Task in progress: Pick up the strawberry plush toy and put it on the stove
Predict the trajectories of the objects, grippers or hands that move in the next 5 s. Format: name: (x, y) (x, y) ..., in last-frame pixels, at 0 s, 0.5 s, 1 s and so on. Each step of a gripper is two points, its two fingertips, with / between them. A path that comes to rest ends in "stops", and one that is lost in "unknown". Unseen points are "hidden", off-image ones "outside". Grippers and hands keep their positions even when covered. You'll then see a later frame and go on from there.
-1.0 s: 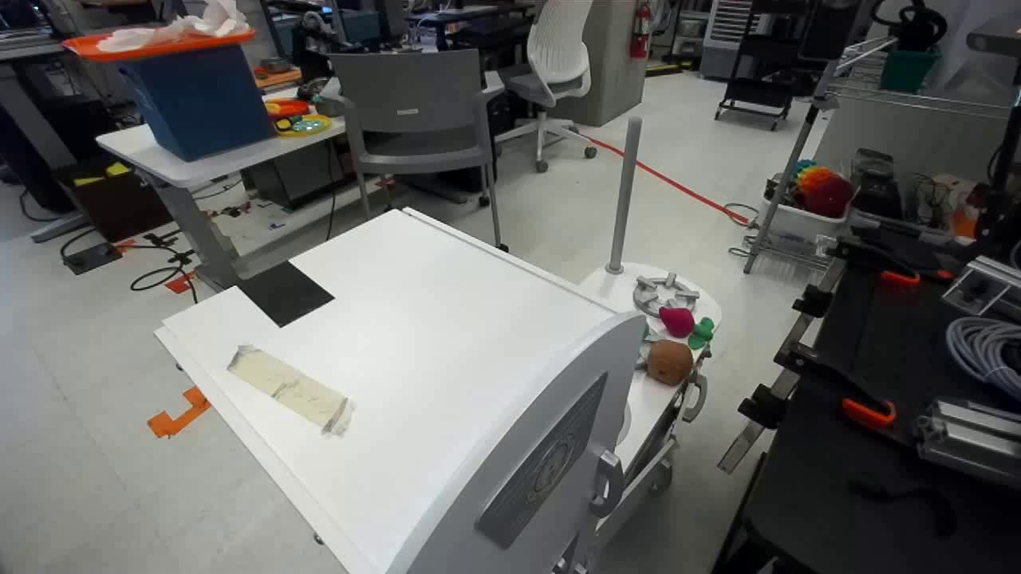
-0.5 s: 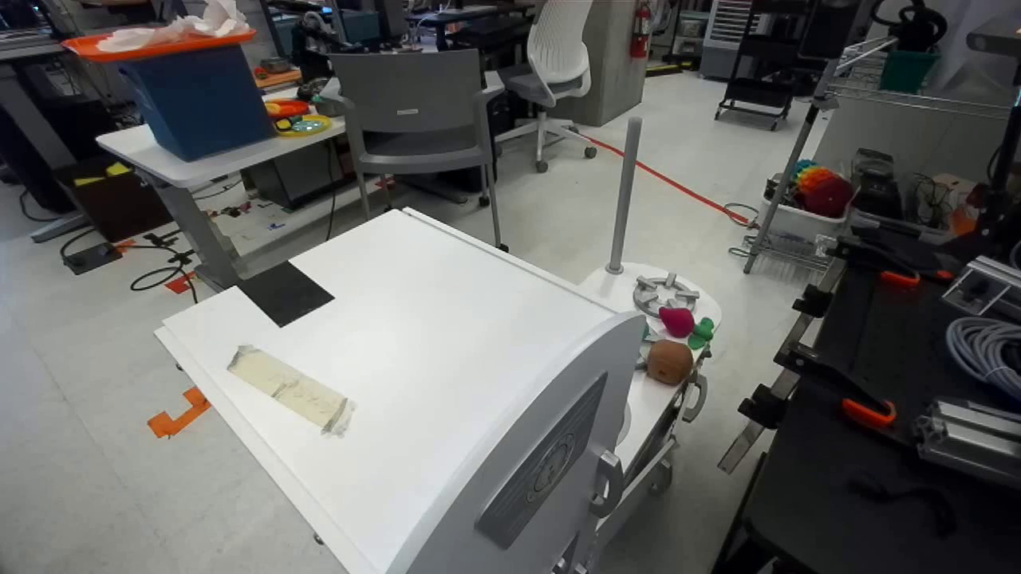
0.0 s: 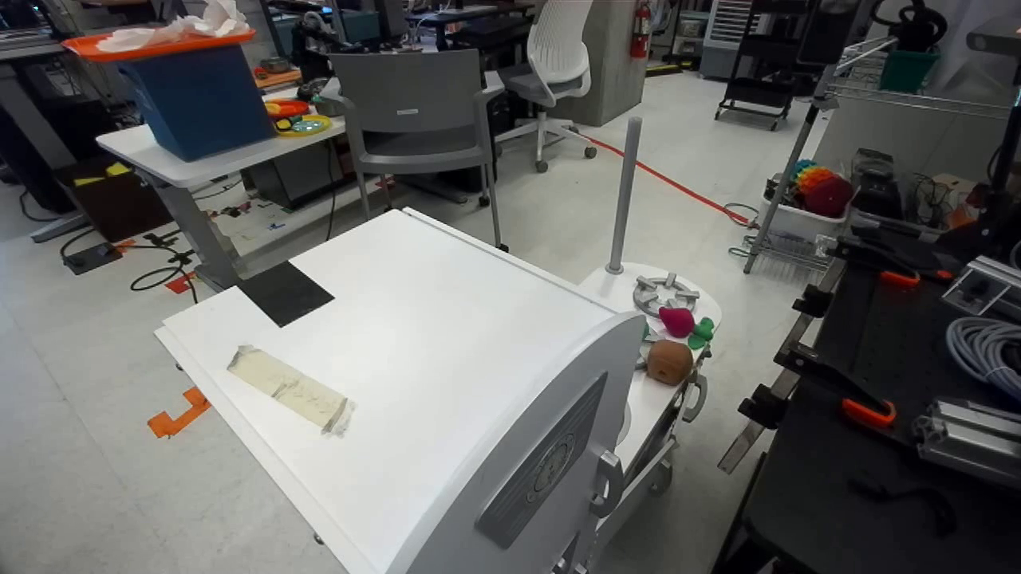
red strawberry plush with green leaves: (684, 325) (684, 325) (684, 325) (684, 325) (684, 325) (684, 325) (684, 323) (680, 309) (675, 290) (680, 272) (685, 267)
gripper: (803, 73)/(813, 66) (777, 141)/(767, 159) (751, 202)/(743, 231) (712, 246)/(704, 276) (685, 276)/(677, 306) (679, 304)/(673, 334) (671, 314)/(668, 331) (659, 329)/(659, 330) (653, 309)/(653, 309) (662, 265)/(662, 265) (666, 274)/(666, 274)

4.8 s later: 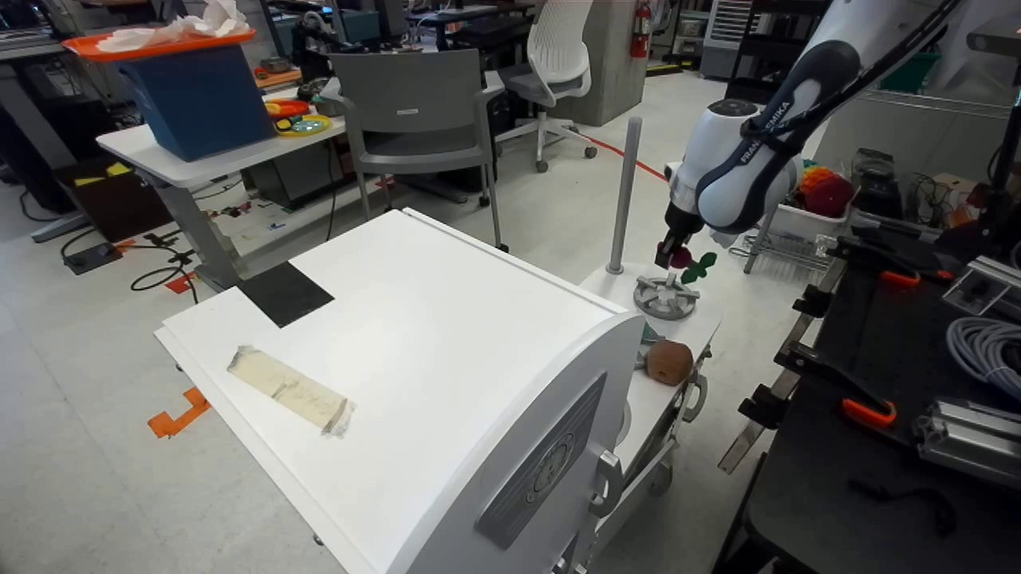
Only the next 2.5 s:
red strawberry plush with green leaves: (686, 262) (683, 274) (681, 286) stops
gripper: (665, 266)/(665, 266) (664, 285)/(664, 285) (669, 285)/(664, 291) (677, 275)/(663, 295) (668, 270)/(654, 297) (687, 263)/(672, 290)

